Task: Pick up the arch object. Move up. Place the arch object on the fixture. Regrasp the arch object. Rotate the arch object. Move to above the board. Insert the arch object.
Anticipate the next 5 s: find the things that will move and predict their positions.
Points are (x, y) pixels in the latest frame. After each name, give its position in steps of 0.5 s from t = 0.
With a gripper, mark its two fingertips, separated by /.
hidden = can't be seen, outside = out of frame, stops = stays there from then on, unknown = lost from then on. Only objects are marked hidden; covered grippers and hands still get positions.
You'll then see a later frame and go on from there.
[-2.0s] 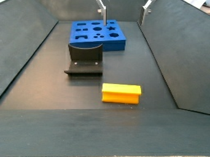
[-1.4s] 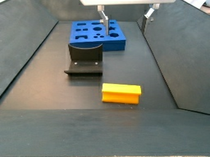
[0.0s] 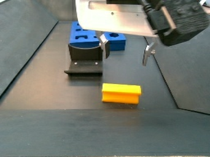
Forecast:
yellow arch block: (121, 94) (121, 94) (121, 94) (121, 94) (121, 94) (121, 94) (121, 94) (121, 94) (122, 90) (121, 87) (120, 83)
gripper: (109, 57)/(142, 63) (113, 63)/(144, 73) (115, 67)/(140, 82) (114, 66)/(133, 85) (116, 74)/(126, 95) (121, 76)/(125, 97) (124, 80)/(126, 102) (130, 83)/(133, 104) (130, 89)/(132, 98) (128, 87)/(130, 96) (128, 85)/(129, 94)

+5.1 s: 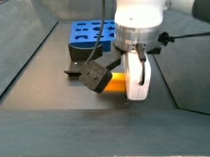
yellow arch block: (120, 82) (119, 73) (117, 64) (116, 56) (117, 43) (114, 30) (99, 23) (90, 22) (82, 22) (79, 17) (83, 19)
gripper: (128, 83)/(130, 92) (130, 76)/(131, 85) (130, 68)/(132, 78) (132, 60)/(134, 70) (134, 49)/(136, 59) (132, 36)/(136, 44) (112, 28)/(118, 33) (98, 25)/(106, 30) (85, 23)/(96, 26) (77, 15)/(90, 18) (78, 14)/(90, 15)

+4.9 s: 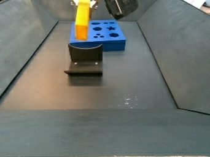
yellow arch block: (83, 19) (84, 20) (88, 35) (86, 51) (85, 54) stops
gripper: (77, 14)/(90, 15) (78, 14)/(91, 14) (82, 26)/(93, 26) (81, 43)/(92, 43) (79, 44)/(90, 44) (70, 38)/(95, 37) (67, 22)/(94, 22) (66, 6)/(95, 4) (69, 5)/(96, 2) (69, 7)/(96, 3) (68, 8)/(96, 4)

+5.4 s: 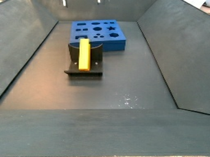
yellow arch block: (85, 55) (85, 55) (85, 55) (85, 55) (85, 55) (85, 55) (90, 53) (101, 42) (117, 26) (137, 9) (158, 3)
gripper: (68, 6)/(97, 4) (68, 4)/(98, 3) (70, 11)/(99, 9) (73, 31)/(100, 29) (74, 43)/(99, 42) (75, 50)/(99, 48) (82, 49)/(93, 48) (93, 37)/(105, 36) (106, 21)/(119, 21) (126, 2)/(140, 2) outside

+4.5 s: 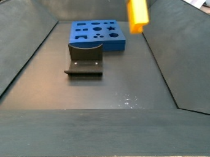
yellow arch block: (137, 9) (158, 3) (151, 6) (149, 8) (148, 10) (148, 10) (148, 10) (148, 10) (148, 11) (147, 18) (144, 31)
gripper: (126, 2)/(140, 2) outside outside outside outside outside outside/(154, 0) outside/(152, 0) outside/(150, 0) (145, 6)/(149, 10) (142, 21)/(145, 25)

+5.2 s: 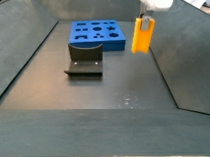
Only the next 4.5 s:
yellow arch block: (143, 36) (140, 46) (140, 51) (139, 55) stops
gripper: (141, 26)/(144, 31) (138, 37)/(141, 42) (136, 43)/(141, 53) (136, 35)/(143, 45) (137, 27)/(147, 37) (133, 29)/(151, 38) (131, 30)/(154, 37) (129, 31)/(155, 35) (129, 33)/(154, 34) (128, 39)/(153, 40)

